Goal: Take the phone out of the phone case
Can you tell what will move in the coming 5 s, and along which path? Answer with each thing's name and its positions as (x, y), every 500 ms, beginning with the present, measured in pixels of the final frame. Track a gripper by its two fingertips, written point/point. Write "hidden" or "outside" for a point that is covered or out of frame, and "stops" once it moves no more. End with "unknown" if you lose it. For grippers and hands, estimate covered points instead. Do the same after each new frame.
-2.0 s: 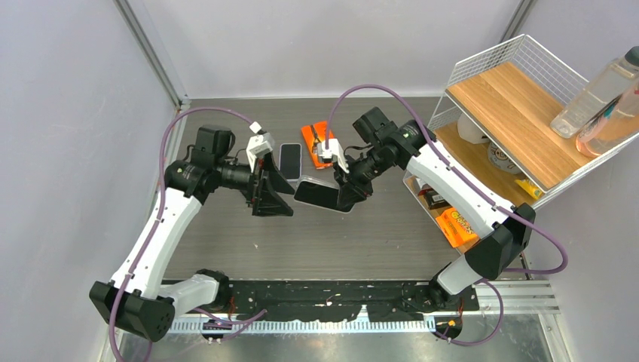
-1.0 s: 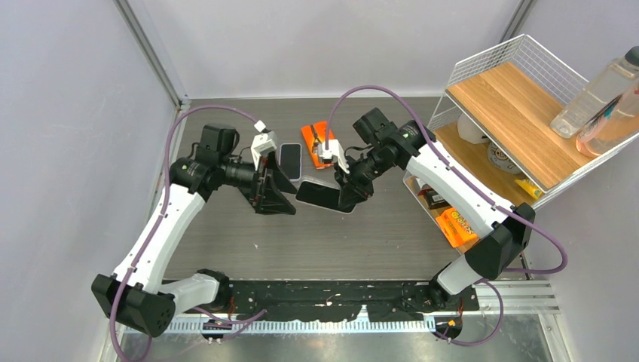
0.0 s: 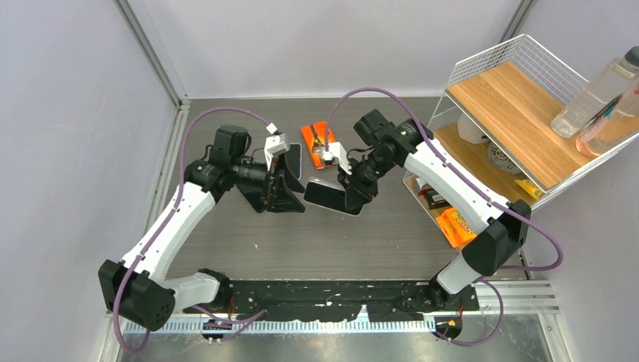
black phone in clear case: (332, 197) (338, 197) (341, 196) (342, 195) (343, 195) (345, 197) (336, 213) (321, 231) (322, 218) (324, 214) (324, 212)
robot's left gripper: (305, 190)/(306, 207) (310, 190)/(312, 208) (314, 188)/(317, 206) (315, 184)/(320, 201) (317, 182)/(322, 201) (320, 184)/(321, 200) (325, 182)/(321, 203) (324, 183)/(321, 207) (295, 176)/(295, 200) (291, 208)/(287, 224) (294, 202)/(291, 222)
robot's right gripper: (347, 209)/(347, 206) (351, 209)/(351, 206) (353, 209)/(354, 205) (354, 208)/(354, 204) (354, 209)/(354, 204) (356, 212)/(356, 206) (352, 220)/(352, 215) (333, 221)/(332, 219) (335, 211)/(335, 208) (335, 205)/(334, 203) (336, 205)/(335, 202)

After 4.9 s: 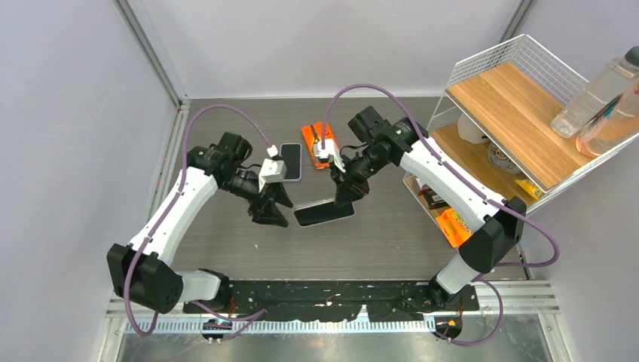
black phone in clear case: (324, 212) (323, 212) (323, 212) (323, 214) (322, 216) (321, 215) (321, 214) (319, 210) (318, 202) (315, 191) (307, 185)
robot's left gripper: (293, 207)/(289, 224) (297, 202)/(295, 220) (298, 211)/(296, 220) (297, 216)/(295, 219) (295, 219)/(293, 223) (295, 216)/(293, 220) (295, 217)/(293, 221) (299, 196)/(296, 215) (306, 189)/(305, 211) (309, 195)/(308, 198) (303, 185)/(303, 188)
robot's right gripper: (336, 205)/(336, 202) (336, 205)/(335, 202) (336, 205)/(335, 202) (335, 207)/(335, 204) (334, 211)/(334, 208) (334, 211)/(333, 208) (334, 211)/(333, 208) (333, 206)/(332, 203) (332, 199)/(331, 196) (332, 190)/(332, 187) (326, 196)/(327, 171)

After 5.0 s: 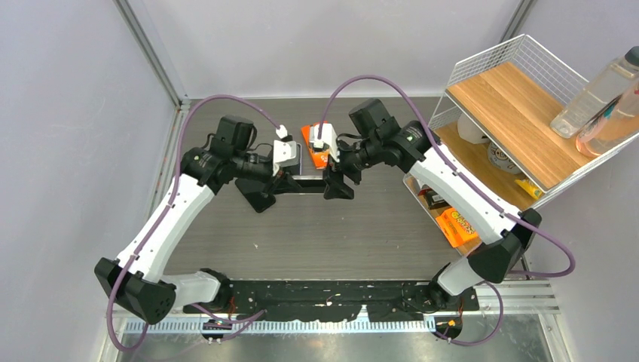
black phone in clear case: (307, 185) (312, 187) (317, 190) (318, 192) (318, 193) (319, 192) (318, 197) (316, 204) (314, 217) (318, 211) (322, 199)
robot's left gripper: (303, 185)/(303, 189) (300, 187)/(301, 192) (292, 176)/(290, 200) (294, 190)/(293, 198) (295, 200)/(291, 218) (299, 203)/(298, 209) (298, 210)/(296, 214) (292, 212)/(290, 217) (305, 188)/(305, 188) (286, 178)/(285, 183) (282, 182)/(284, 212)
robot's right gripper: (325, 196)/(326, 171) (322, 192)/(322, 189) (332, 196)/(331, 193) (333, 198)/(332, 195) (332, 200)/(332, 196) (332, 199)/(331, 196) (331, 204)/(330, 200) (329, 211)/(327, 207) (326, 228)/(325, 225) (331, 218)/(330, 214) (337, 203)/(336, 199)

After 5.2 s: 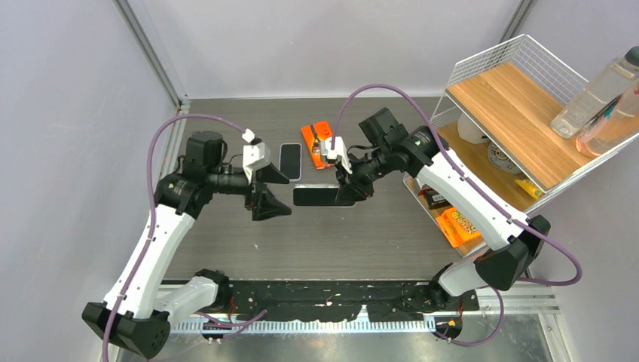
robot's left gripper: (289, 183)/(292, 210) (300, 181)/(302, 195) (303, 185)/(303, 189) (305, 187)/(305, 187) (307, 188)/(307, 188) (310, 184)/(309, 184) (314, 183)/(314, 183) (317, 183)/(316, 183) (317, 183)/(316, 183) (310, 179)/(309, 190) (299, 178)/(297, 204)
robot's right gripper: (337, 202)/(336, 199) (336, 203)/(336, 199) (335, 203)/(335, 199) (336, 206)/(336, 203) (340, 205)/(340, 201) (344, 199)/(344, 195) (349, 196)/(349, 192) (352, 195)/(352, 191) (352, 196)/(351, 192) (346, 200)/(345, 195) (347, 199)/(346, 195)

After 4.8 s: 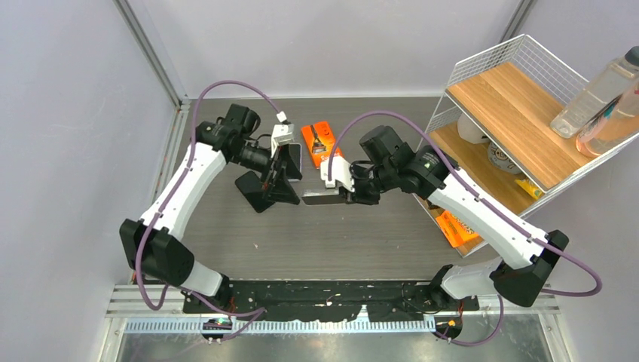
black phone in clear case: (330, 196) (330, 187) (330, 186) (329, 186) (329, 186) (329, 186) (335, 186) (338, 186) stops
robot's left gripper: (302, 178)/(300, 200) (295, 186)/(293, 214) (289, 189)/(288, 221) (294, 179)/(293, 209) (298, 178)/(297, 207) (299, 177)/(298, 206) (305, 178)/(305, 207) (310, 184)/(312, 211) (312, 184)/(315, 208) (313, 183)/(318, 203) (311, 178)/(316, 197)

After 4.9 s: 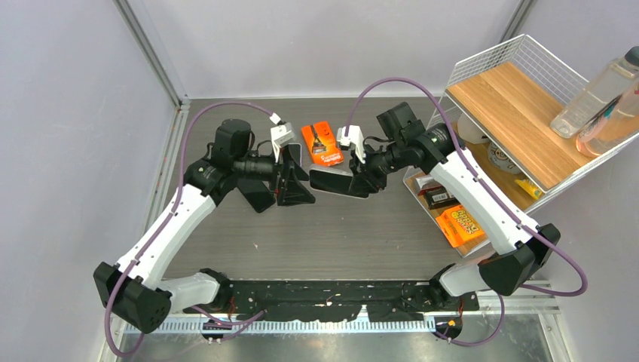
black phone in clear case: (338, 182) (338, 180) (336, 180) (335, 180) (338, 184) (342, 189) (340, 188) (327, 207) (322, 198) (321, 175) (321, 165)
robot's left gripper: (311, 179)/(317, 199) (311, 177)/(317, 196) (309, 176)/(316, 194) (309, 173)/(317, 191) (311, 179)/(319, 196) (317, 184)/(323, 200) (316, 178)/(321, 195) (322, 173)/(317, 202) (296, 166)/(296, 196) (298, 174)/(300, 200) (302, 173)/(302, 190)
robot's right gripper: (349, 193)/(350, 190) (348, 192)/(348, 189) (346, 193)/(347, 189) (346, 193)/(346, 189) (347, 198)/(347, 193) (352, 204)/(352, 199) (349, 202)/(350, 197) (332, 211)/(332, 208) (336, 201)/(335, 198) (333, 172)/(333, 169) (333, 163)/(333, 160)

